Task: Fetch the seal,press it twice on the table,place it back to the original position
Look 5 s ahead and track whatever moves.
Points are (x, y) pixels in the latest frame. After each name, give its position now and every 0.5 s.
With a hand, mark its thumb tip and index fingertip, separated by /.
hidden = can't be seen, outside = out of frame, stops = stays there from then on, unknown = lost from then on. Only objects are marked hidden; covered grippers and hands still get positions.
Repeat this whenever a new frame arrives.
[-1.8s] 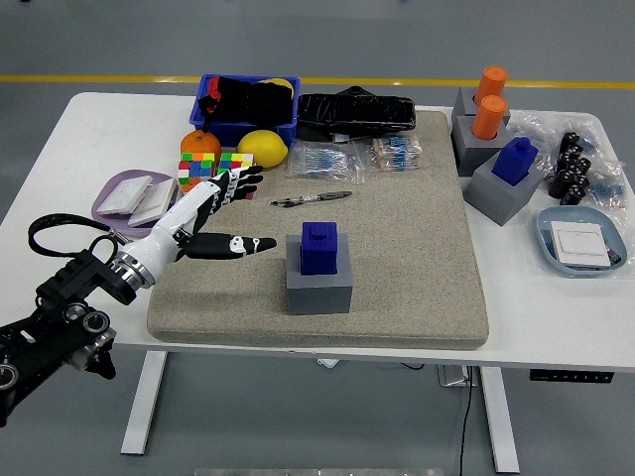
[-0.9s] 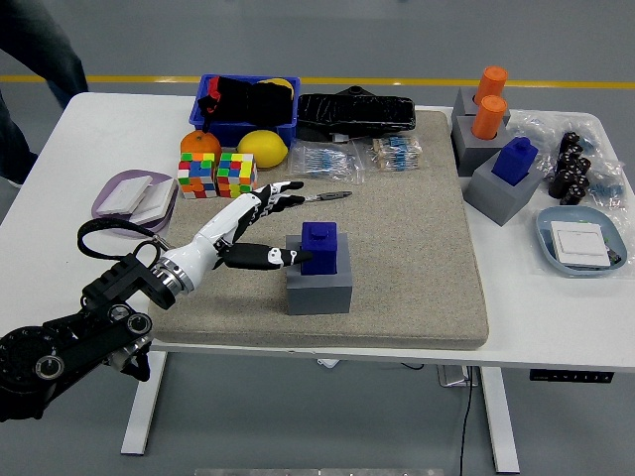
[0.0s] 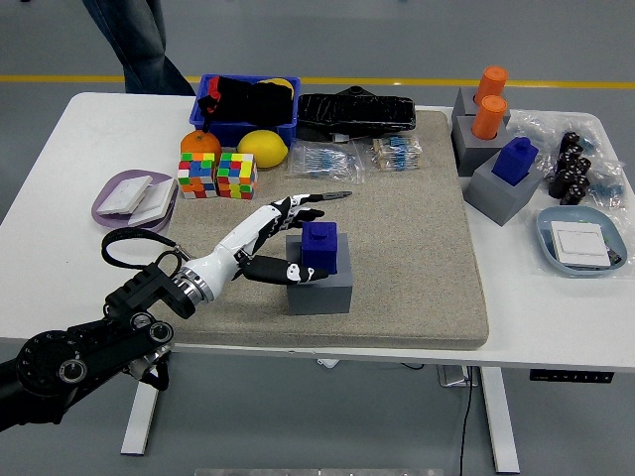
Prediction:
blue square seal: (319, 248) (319, 248) (319, 249) (320, 252) (320, 254) (320, 253) (321, 253) (320, 245) (298, 197) (255, 176) (223, 192)
white and black robot hand: (327, 274)/(322, 197) (329, 271)/(326, 197) (328, 271)/(327, 199) (328, 270)/(328, 199) (332, 266)/(332, 195) (333, 264)/(332, 194) (333, 260)/(331, 191) (335, 249)/(330, 179) (313, 200)/(299, 130) (270, 177)/(243, 113) (238, 193)/(217, 135)
human hand on the left: outside outside outside outside outside outside outside outside outside (202, 7)/(198, 14) (202, 43)/(202, 53)

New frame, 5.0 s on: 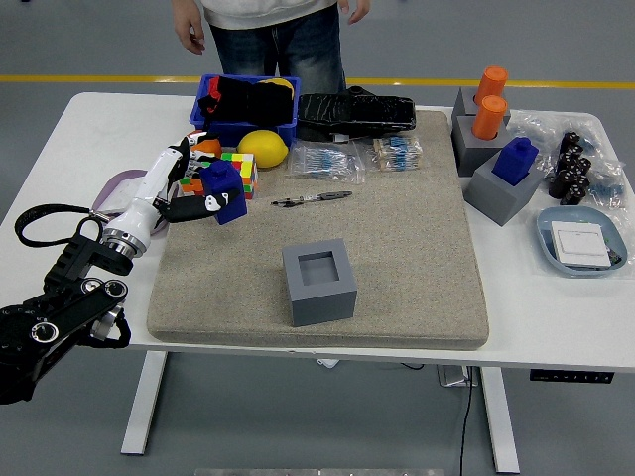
blue square seal: (223, 192) (206, 215) (200, 231) (199, 240) (205, 226) (225, 188) (258, 183) (293, 206) (309, 225) (316, 230) (317, 233)
gray seal holder with square recess: (319, 283) (319, 283) (319, 283) (319, 283) (320, 283) (319, 279) (315, 273) stops
white and black robot hand: (238, 193)/(217, 135) (221, 214)/(199, 161) (215, 229)/(190, 178) (214, 241)/(190, 193) (220, 230)/(196, 179) (240, 194)/(212, 136) (272, 192)/(246, 127) (307, 218)/(292, 147) (323, 237)/(317, 168) (330, 242)/(330, 176) (330, 244)/(331, 181)
human hand on the left: (202, 43)/(202, 53) (206, 51)/(203, 58) (209, 60)/(207, 69) (209, 58)/(207, 66) (221, 44)/(218, 52) (239, 28)/(237, 35) (239, 33)/(236, 39) (227, 44)/(223, 50) (200, 55)/(197, 63) (198, 39)/(195, 48) (238, 14)/(234, 22)
human hand on the right: (344, 12)/(350, 22) (363, 82)/(371, 91) (378, 88)/(387, 95) (366, 86)/(381, 118) (349, 148)/(370, 204) (338, 241)/(351, 308) (345, 236)/(351, 294) (372, 163)/(387, 199) (402, 68)/(408, 77) (406, 83)/(411, 89) (424, 100)/(433, 105)

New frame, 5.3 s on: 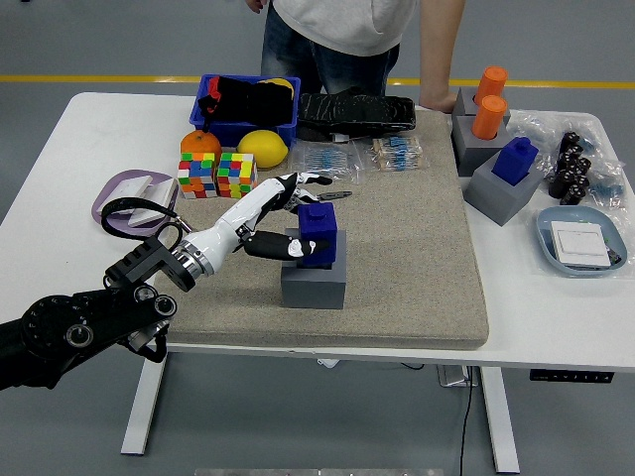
white and black robot hand: (329, 244)/(331, 181) (328, 247)/(331, 184) (328, 251)/(332, 189) (329, 252)/(335, 190) (331, 251)/(339, 191) (328, 243)/(339, 185) (330, 244)/(340, 186) (325, 247)/(335, 189) (324, 246)/(334, 191) (325, 249)/(335, 193) (327, 253)/(337, 196)
human hand on the left: (264, 5)/(259, 12) (278, 5)/(272, 14) (278, 5)/(272, 14) (277, 5)/(272, 14) (277, 5)/(271, 14) (277, 5)/(271, 13) outside outside outside outside outside

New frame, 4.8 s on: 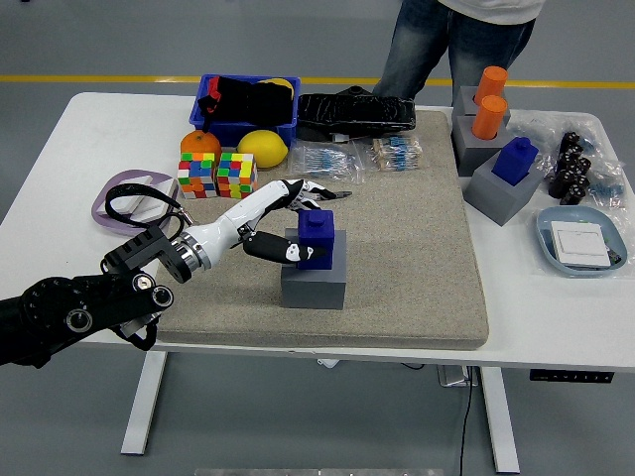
human hand on the right: outside outside outside (537, 27)/(543, 35) (523, 39)/(528, 47) (518, 42)/(522, 49) stops

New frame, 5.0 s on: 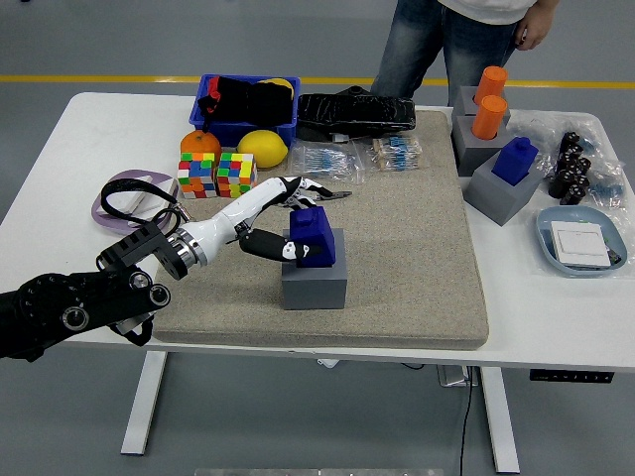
white and black robot hand: (320, 250)/(332, 194) (317, 250)/(329, 197) (320, 259)/(332, 207) (322, 259)/(334, 207) (319, 258)/(331, 203) (315, 263)/(330, 199) (324, 236)/(325, 170) (244, 158)/(237, 111) (150, 117)/(130, 87) (86, 119)/(59, 95) (61, 122)/(31, 100)
human hand on the right: (517, 43)/(520, 50) (517, 43)/(520, 50) (517, 43)/(520, 50) (515, 45)/(518, 52) (505, 39)/(509, 48) (506, 46)/(510, 53) (417, 17)/(422, 27) (302, 21)/(317, 31) outside outside outside

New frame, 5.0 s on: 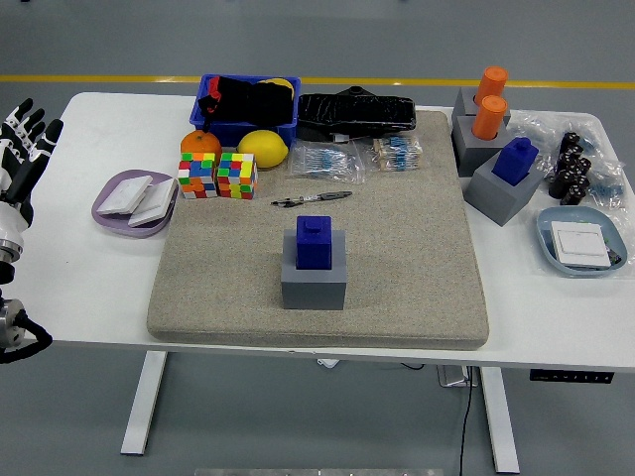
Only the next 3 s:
white and black robot hand: (61, 122)/(31, 100) (58, 125)/(27, 105) (54, 123)/(23, 103) (54, 121)/(22, 101) (58, 123)/(26, 102) (55, 117)/(24, 96) (52, 108)/(21, 86)

